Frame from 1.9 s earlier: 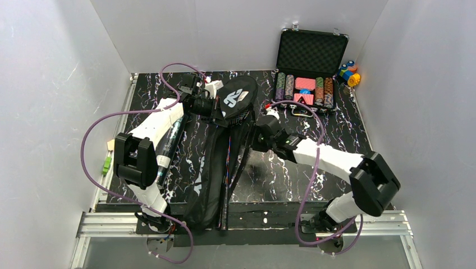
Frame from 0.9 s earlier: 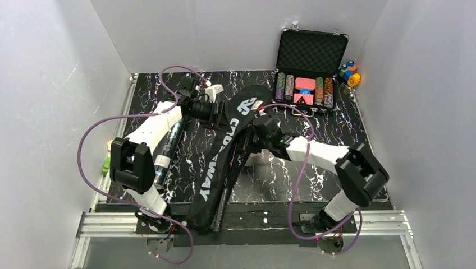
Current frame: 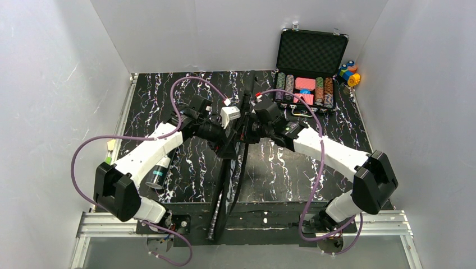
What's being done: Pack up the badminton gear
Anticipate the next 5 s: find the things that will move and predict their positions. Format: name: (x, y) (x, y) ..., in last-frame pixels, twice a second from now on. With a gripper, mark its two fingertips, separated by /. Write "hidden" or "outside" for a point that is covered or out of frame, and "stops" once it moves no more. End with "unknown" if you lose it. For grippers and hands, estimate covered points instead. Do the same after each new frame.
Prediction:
right gripper: (239, 135)/(240, 140) (238, 136)/(240, 141) (238, 134)/(239, 139) (248, 126)/(249, 130) (255, 116)/(257, 119) (258, 106)/(259, 109) (262, 107)/(263, 110) (266, 108)/(268, 111) (268, 108)/(270, 112) (267, 107)/(268, 111) (268, 111)/(269, 115)

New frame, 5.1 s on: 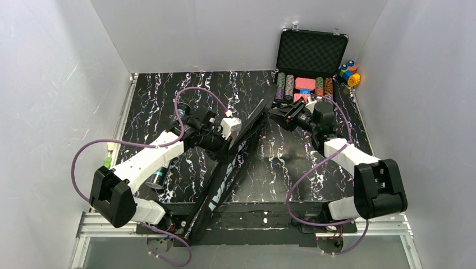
right gripper: (268, 111)/(269, 116) (268, 111)/(270, 116) (268, 111)/(269, 116) (266, 111)/(267, 115) (264, 109)/(265, 112) (261, 114)/(262, 116) (252, 131)/(253, 133) (255, 135)/(257, 138) (276, 118)/(279, 124) (269, 107)/(271, 112) (268, 107)/(269, 111)

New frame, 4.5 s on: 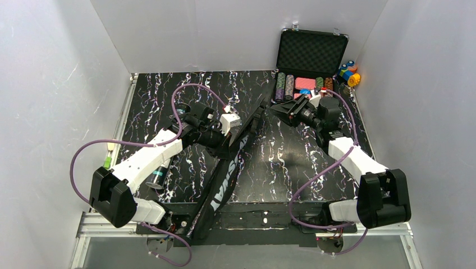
right gripper: (269, 107)/(271, 112) (268, 107)/(270, 111) (266, 107)/(268, 110) (265, 106)/(266, 109) (262, 109)/(263, 111) (248, 131)/(248, 133) (263, 123)/(266, 129) (265, 117)/(267, 122) (266, 111)/(268, 115) stops

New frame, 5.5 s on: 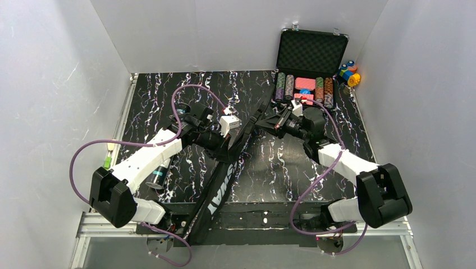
black Crossway racket bag: (228, 161) (228, 161) (227, 163) (226, 160) (228, 140) (231, 137) (235, 137) stops
left gripper: (231, 158)/(228, 161) (230, 158)/(227, 161) (229, 159)/(225, 162) (228, 152)/(224, 155) (228, 132)/(224, 135) (224, 123)/(220, 128) (219, 119)/(214, 126) (214, 114)/(208, 124) (212, 129)/(198, 140) (226, 132)/(221, 138) (229, 133)/(225, 139)
right gripper: (255, 123)/(256, 125) (244, 135)/(245, 137) (237, 149)/(238, 152) (252, 134)/(252, 144) (238, 140)/(239, 152) (230, 146)/(231, 157) (237, 149)/(239, 157) (244, 151)/(247, 157) (248, 156)/(251, 161) (249, 162)/(252, 167) (249, 164)/(252, 169)

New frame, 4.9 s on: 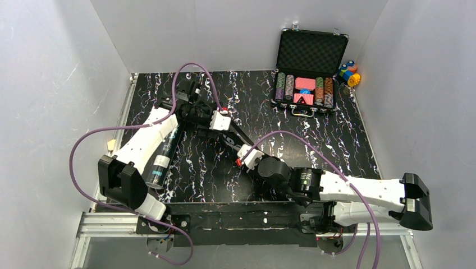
black Crossway racket bag: (235, 139) (236, 140) (232, 142) (225, 145) (217, 148) (218, 147) (219, 146) (219, 146) (221, 146) (226, 147) (227, 152)
dark shuttlecock tube: (168, 147) (168, 147) (160, 147) (144, 146) (129, 145) stops
left gripper: (228, 133)/(224, 138) (231, 135)/(227, 140) (234, 136)/(230, 142) (235, 137)/(232, 143) (237, 138)/(234, 144) (238, 140)/(236, 146) (239, 141)/(237, 147) (239, 141)/(237, 147) (239, 143)/(237, 148) (239, 146)/(237, 151) (239, 147)/(237, 152)
right gripper: (249, 163)/(252, 169) (250, 165)/(253, 170) (248, 157)/(252, 162) (244, 141)/(249, 148) (240, 126)/(245, 135) (239, 128)/(244, 136) (238, 129)/(242, 137) (238, 130)/(240, 135) (238, 131)/(240, 134) (247, 137)/(249, 140) (271, 150)/(272, 153)

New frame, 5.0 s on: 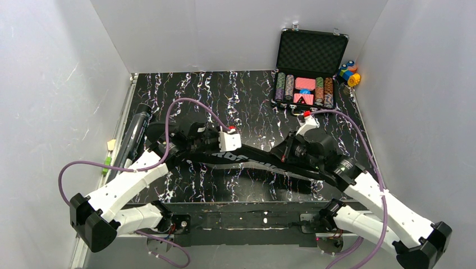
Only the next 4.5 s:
black Crossway racket bag: (227, 152) (228, 152) (244, 158) (245, 154) (245, 154) (243, 156) (222, 154) (207, 151) stops
left gripper: (239, 147)/(237, 152) (239, 147)/(237, 152) (250, 145)/(243, 152) (269, 148)/(262, 152) (277, 157)/(271, 160) (278, 160)/(272, 162) (263, 148)/(259, 153) (250, 141)/(248, 147) stops
right gripper: (271, 150)/(272, 153) (286, 157)/(287, 160) (286, 160)/(288, 163) (286, 162)/(288, 165) (286, 164)/(288, 167) (287, 164)/(288, 167) (318, 146)/(324, 161) (344, 138)/(350, 160) (324, 126)/(328, 146) (310, 130)/(315, 145)

